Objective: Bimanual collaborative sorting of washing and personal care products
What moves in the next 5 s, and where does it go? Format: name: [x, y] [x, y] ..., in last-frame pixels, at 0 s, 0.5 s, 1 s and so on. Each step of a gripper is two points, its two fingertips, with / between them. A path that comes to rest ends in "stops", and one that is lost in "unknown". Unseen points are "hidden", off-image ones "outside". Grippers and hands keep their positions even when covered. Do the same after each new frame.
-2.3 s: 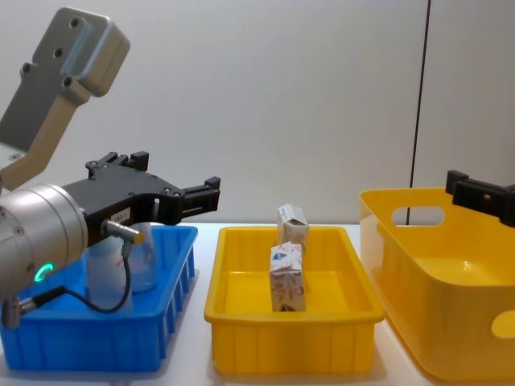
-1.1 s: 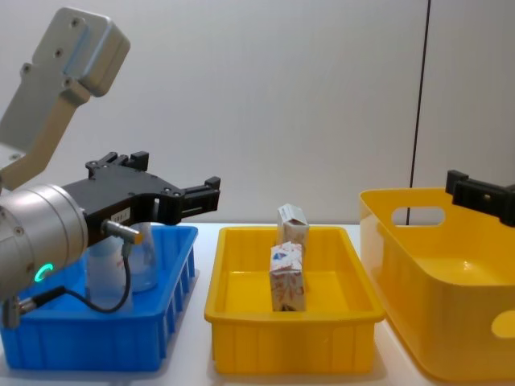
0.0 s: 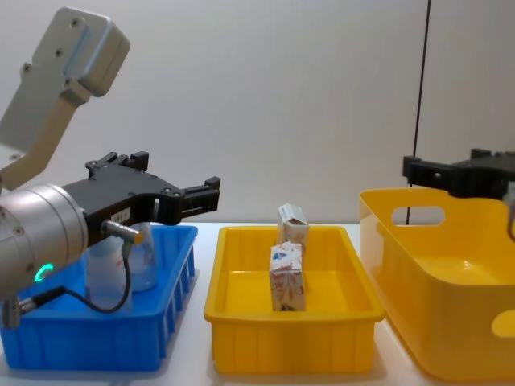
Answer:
white carton with orange pattern: [287, 287] [287, 287] [287, 287] [287, 287] [287, 287] [287, 287] [287, 288] [282, 292] [278, 295] [293, 292] [307, 283]
shallow yellow tray: [293, 299] [293, 299] [293, 299] [293, 299] [293, 299] [293, 299] [293, 299] [293, 299] [293, 299] [302, 300] [310, 298]
right gripper: [408, 166]/[476, 158] [366, 172]/[424, 169] [326, 180]/[377, 179] [299, 195]/[351, 193] [281, 212]/[336, 210] [262, 229]/[322, 226] [246, 245]/[307, 242] [242, 250]/[299, 247] [241, 255]/[290, 252] [262, 254]/[297, 251] [282, 247]/[307, 244]

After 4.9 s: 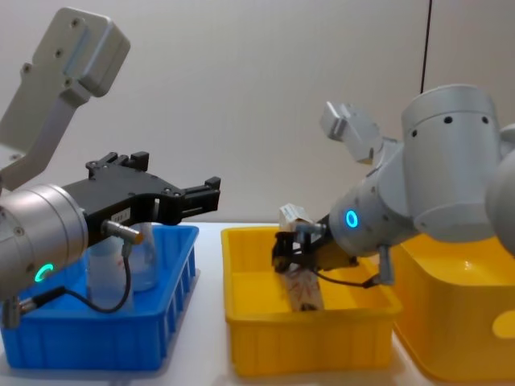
white carton with orange pattern: [303, 289] [317, 241] [338, 165] [394, 138] [462, 131] [495, 275] [499, 300] [500, 315] stops
left gripper: [142, 161]/[214, 191] [142, 161]/[214, 191] [142, 161]/[214, 191] [142, 161]/[214, 191] [142, 161]/[214, 191] [142, 161]/[214, 191] [142, 161]/[214, 191] [142, 161]/[214, 191] [115, 167]/[189, 192] [87, 174]/[162, 193] [58, 181]/[135, 195]
right gripper: [278, 254]/[303, 251] [294, 199]/[319, 197] [317, 121]/[342, 120] [371, 92]/[397, 91] [436, 82]/[462, 82] [450, 103]/[504, 102] [448, 101]/[509, 100] [446, 98]/[512, 97] stops

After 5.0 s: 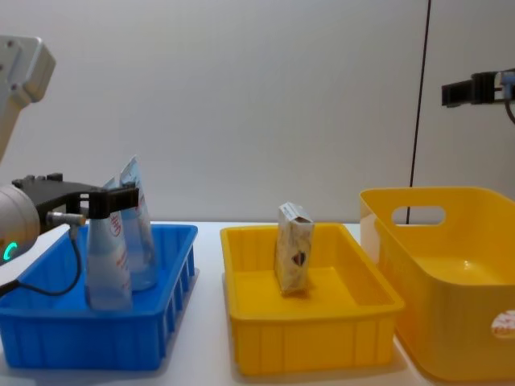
blue and white tube: [107, 257] [107, 257] [107, 257] [95, 256] [100, 224] [118, 154] [149, 104] [181, 80] [218, 67] [258, 57] [276, 53]
left gripper: [56, 182]/[133, 195] [61, 205]/[130, 214] [66, 229]/[126, 233] [93, 236]/[115, 239] [95, 201]/[116, 204] [112, 132]/[133, 134] [141, 84]/[162, 84] [172, 60]/[194, 59] [210, 44]/[231, 42] [249, 28]/[271, 24] [267, 21]/[288, 17]
right gripper: [445, 96]/[512, 96] [445, 96]/[512, 96] [445, 96]/[512, 96] [445, 96]/[512, 96] [445, 96]/[512, 96] [442, 97]/[508, 95] [429, 103]/[492, 95] [408, 112]/[470, 95] [383, 120]/[446, 94] [361, 126]/[418, 90] [342, 123]/[392, 83]

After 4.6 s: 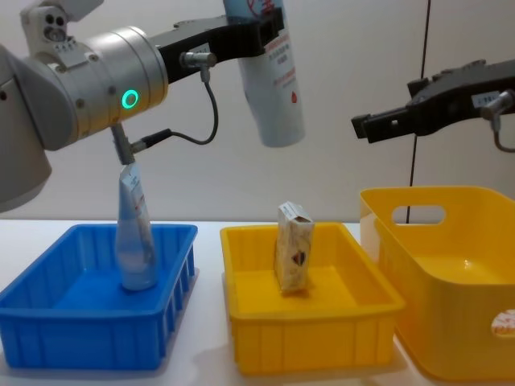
blue and white tube: [266, 55] [278, 53] [286, 51] [287, 51] [284, 52] [281, 52] [286, 49] [326, 49] [397, 59] [475, 99] [479, 190]
left gripper: [257, 25]/[278, 21] [269, 20]/[291, 16] [278, 17]/[299, 13] [279, 17]/[301, 12] [278, 16]/[303, 12] [275, 16]/[307, 11] [261, 14]/[321, 11] [253, 12]/[325, 11] stops
right gripper: [357, 127]/[413, 89] [338, 122]/[387, 82] [317, 118]/[360, 76] [293, 115]/[333, 75] [274, 107]/[311, 74] [260, 98]/[291, 74] [270, 90]/[289, 75] [311, 88]/[330, 74] [384, 95]/[402, 82] [456, 116]/[475, 106] [486, 132]/[502, 118]

